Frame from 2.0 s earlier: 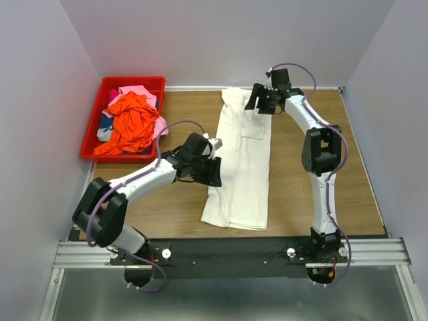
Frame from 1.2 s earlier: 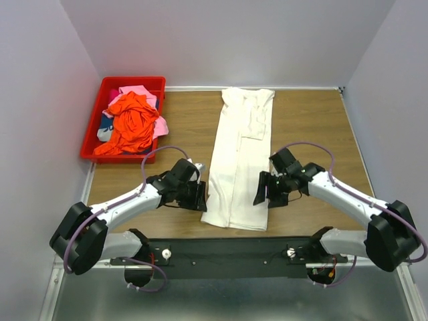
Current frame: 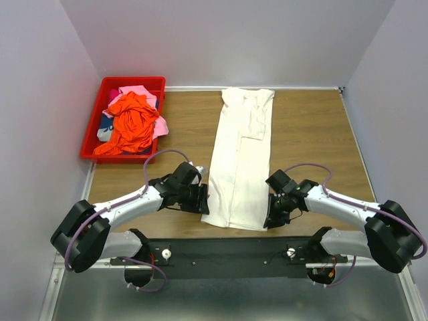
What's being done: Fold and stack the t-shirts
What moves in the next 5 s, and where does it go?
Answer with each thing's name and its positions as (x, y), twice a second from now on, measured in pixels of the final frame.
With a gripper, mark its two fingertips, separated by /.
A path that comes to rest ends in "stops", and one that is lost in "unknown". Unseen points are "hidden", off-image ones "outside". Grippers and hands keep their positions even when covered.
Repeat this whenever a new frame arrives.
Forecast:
white t-shirt: (241, 161) (241, 161) (241, 161) (242, 158) (242, 145) (242, 138) (242, 135) stops
robot's left gripper: (201, 212)/(209, 213) (202, 217)/(210, 218) (206, 222)/(206, 222) (213, 209)/(213, 209) (213, 173)/(213, 173) (215, 147)/(215, 147) (220, 130)/(220, 130) (214, 127)/(223, 128) (204, 140)/(213, 140) (204, 157)/(212, 158) (205, 159)/(213, 160)
robot's right gripper: (265, 226)/(267, 227) (265, 226)/(265, 226) (265, 226)/(265, 226) (264, 216)/(264, 216) (261, 187)/(261, 187) (265, 159)/(265, 159) (269, 145)/(269, 145) (269, 139)/(276, 140) (263, 141)/(278, 144) (265, 166)/(278, 170) (265, 172)/(272, 175)

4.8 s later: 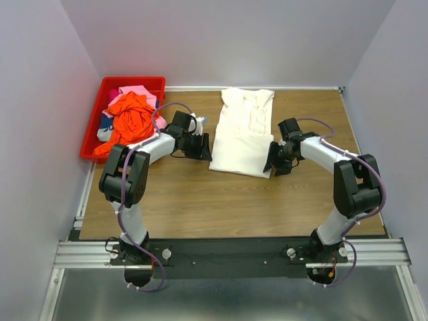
white t-shirt: (243, 134) (243, 134) (243, 134) (243, 134) (243, 134) (243, 136) (243, 146) (243, 148) (243, 148) (243, 144) (242, 140)
robot's left gripper: (204, 159)/(212, 160) (207, 160)/(215, 161) (208, 163)/(215, 163) (208, 167)/(214, 168) (215, 168)/(215, 168) (210, 170)/(210, 170) (210, 179)/(210, 179) (213, 165)/(213, 165) (214, 146)/(214, 146) (213, 127)/(213, 127) (212, 123)/(212, 123)
robot's right gripper: (264, 171)/(275, 174) (265, 175)/(268, 176) (265, 176)/(265, 176) (265, 176)/(265, 176) (265, 176)/(265, 176) (268, 176)/(268, 176) (275, 182)/(275, 182) (282, 174)/(282, 174) (278, 152)/(278, 152) (274, 130)/(274, 130) (269, 121)/(270, 121)

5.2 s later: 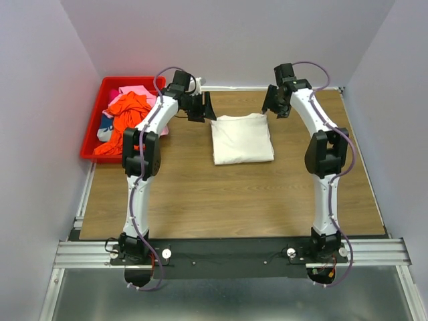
white t-shirt: (242, 139) (242, 139) (242, 139) (242, 139) (243, 139) (253, 132) (288, 118) (309, 112) (321, 110) stops
robot's left gripper: (205, 121)/(215, 119) (203, 134)/(214, 132) (211, 140)/(215, 140) (213, 143)/(215, 142) (215, 142)/(218, 142) (212, 139)/(220, 139) (209, 138)/(217, 138) (205, 138)/(214, 138) (203, 140)/(212, 140) (201, 135)/(210, 135) (196, 125)/(206, 126)
robot's right gripper: (264, 113)/(277, 117) (263, 127)/(277, 132) (260, 136)/(272, 140) (258, 137)/(267, 140) (259, 140)/(259, 140) (271, 130)/(271, 130) (308, 115)/(308, 115) (328, 113)/(328, 113) (331, 106)/(349, 106) (330, 105)/(350, 108) (297, 112)/(317, 116)

